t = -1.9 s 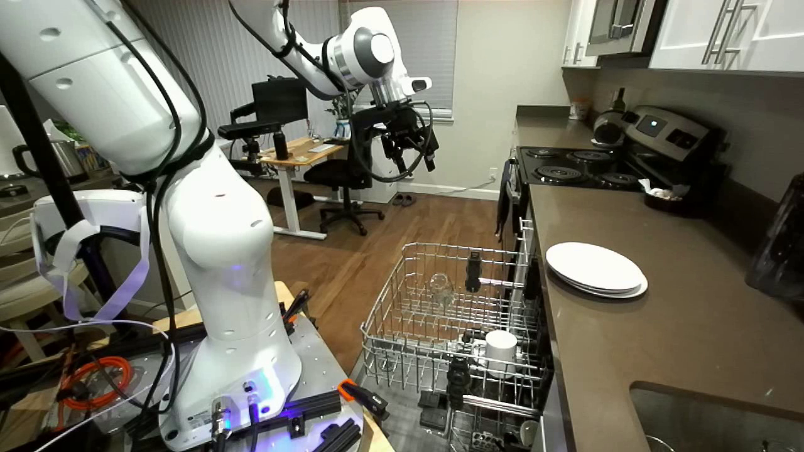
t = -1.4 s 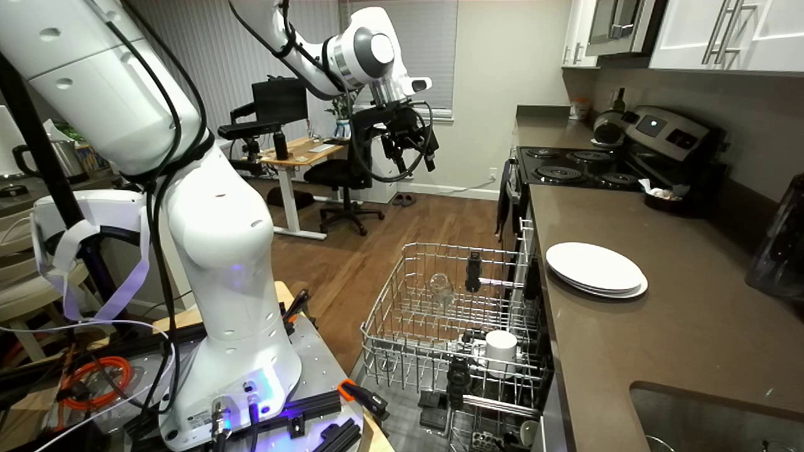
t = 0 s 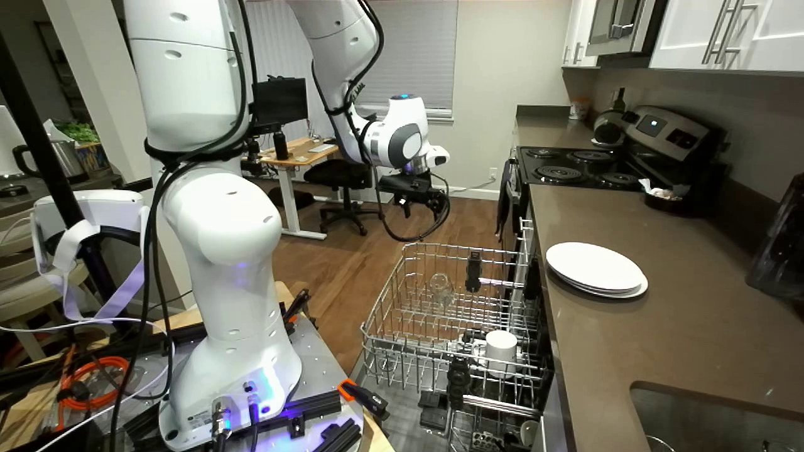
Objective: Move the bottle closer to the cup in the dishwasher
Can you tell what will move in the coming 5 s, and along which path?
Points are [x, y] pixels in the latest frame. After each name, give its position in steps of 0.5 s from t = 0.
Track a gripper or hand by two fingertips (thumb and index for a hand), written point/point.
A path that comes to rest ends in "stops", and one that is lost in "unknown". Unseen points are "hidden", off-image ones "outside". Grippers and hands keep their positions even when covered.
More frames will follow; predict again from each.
gripper: [436, 222]/[409, 218] [442, 244]/[415, 242] [452, 259]/[425, 254] [455, 261]/[428, 258] [461, 271]/[435, 269] [458, 276]/[434, 271] [459, 279]/[435, 273] [452, 282]/[428, 275] [452, 283]/[428, 276] stops

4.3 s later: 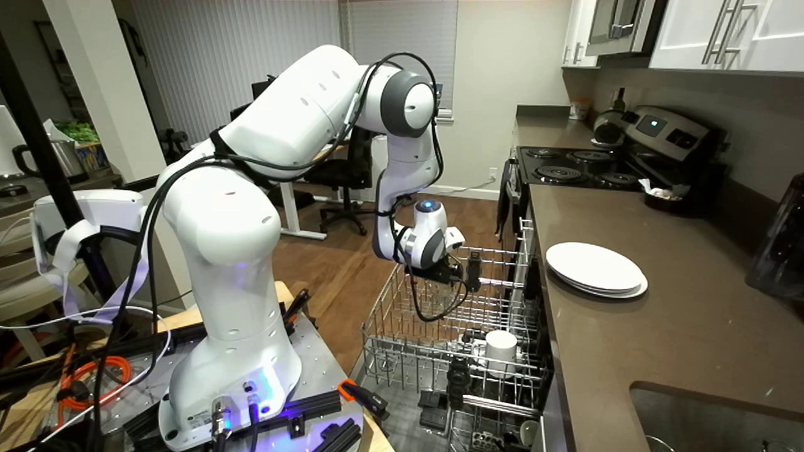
clear glass bottle: [442, 293] [442, 293] [442, 293] [443, 293] [443, 293] [441, 293] [441, 289] [439, 286] [437, 282] [435, 279] [434, 274]

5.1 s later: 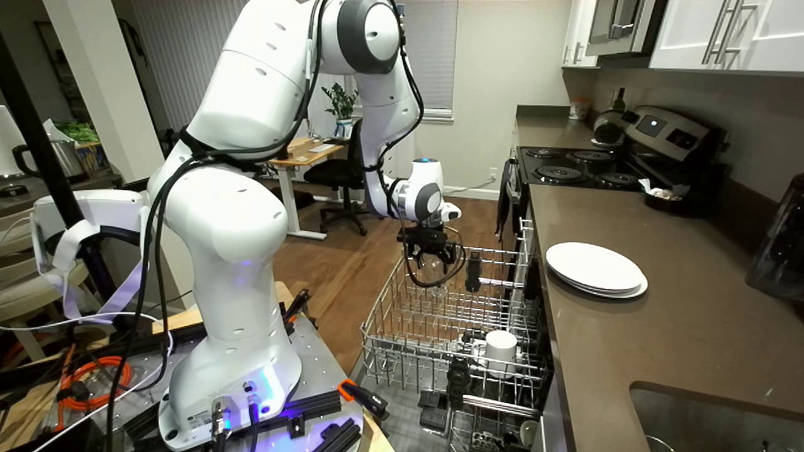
clear glass bottle: [433, 274] [432, 271] [432, 270] [431, 272] [430, 276] [438, 284] [459, 290] [464, 292] [469, 293] [469, 297] [469, 302]
human hand: outside outside outside outside outside outside [2, 147]/[24, 166] [5, 155]/[28, 174] [7, 162]/[33, 181] [9, 170]/[36, 190] [9, 178]/[35, 199]
gripper: [444, 273]/[421, 269] [442, 268]/[418, 264] [443, 266]/[419, 263] [442, 269]/[418, 265] [442, 277]/[418, 273] [452, 288]/[427, 283] [472, 290]/[445, 284] [482, 290]/[455, 285] [484, 295]/[457, 289] [483, 298]/[456, 292] [482, 303]/[455, 297]

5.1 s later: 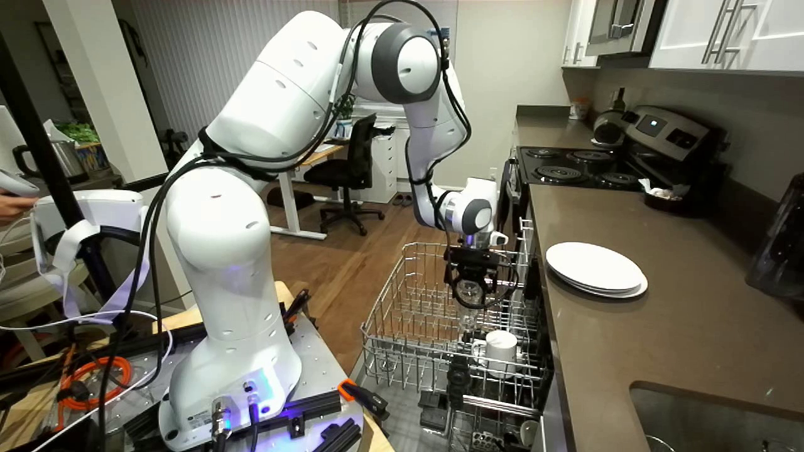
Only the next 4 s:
clear glass bottle: [469, 304] [466, 310] [465, 315] stops
human hand: [9, 180]/[35, 201] [6, 187]/[31, 209] [5, 191]/[30, 212] [5, 193]/[29, 215] [5, 193]/[29, 214] [5, 190]/[30, 210] [2, 177]/[20, 189] outside outside
gripper: [481, 305]/[455, 299] [479, 309]/[453, 303] [477, 314]/[451, 308] [477, 317]/[451, 310] [476, 320]/[451, 313] [477, 322]/[451, 314] [476, 321]/[447, 312] [477, 305]/[448, 297] [468, 283]/[437, 278]

